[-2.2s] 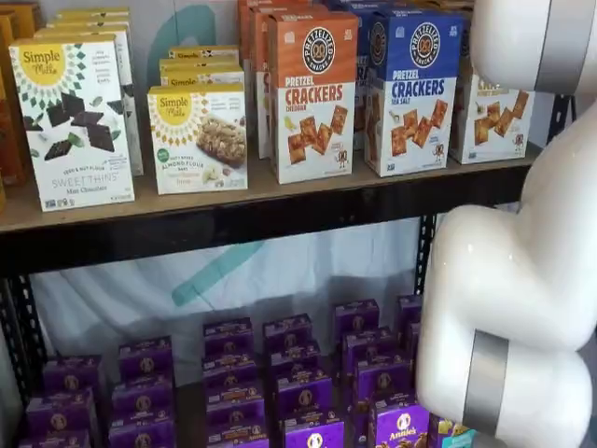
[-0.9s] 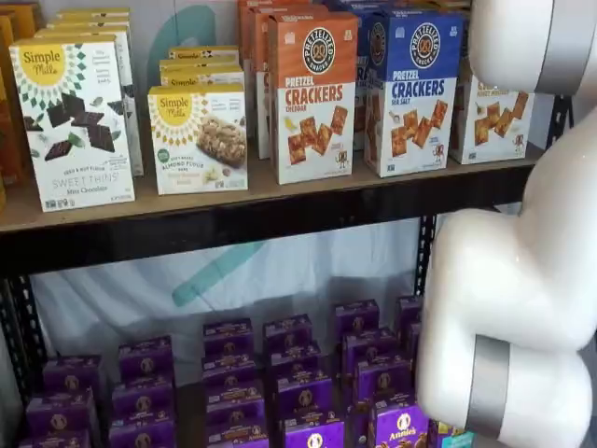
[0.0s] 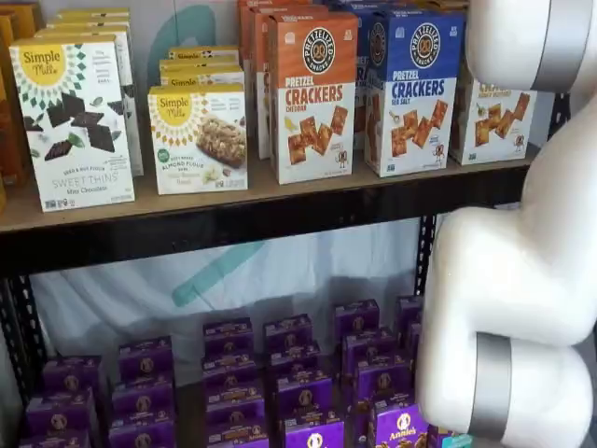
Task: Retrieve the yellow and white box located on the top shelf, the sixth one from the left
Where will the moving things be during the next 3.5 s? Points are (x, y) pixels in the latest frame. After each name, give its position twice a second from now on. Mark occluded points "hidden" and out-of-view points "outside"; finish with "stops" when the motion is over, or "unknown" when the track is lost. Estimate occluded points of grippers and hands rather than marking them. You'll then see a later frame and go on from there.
yellow and white pretzel crackers box: (497, 85) (498, 85) (498, 86) (498, 85) (501, 86) (511, 89) (523, 98) (533, 111)

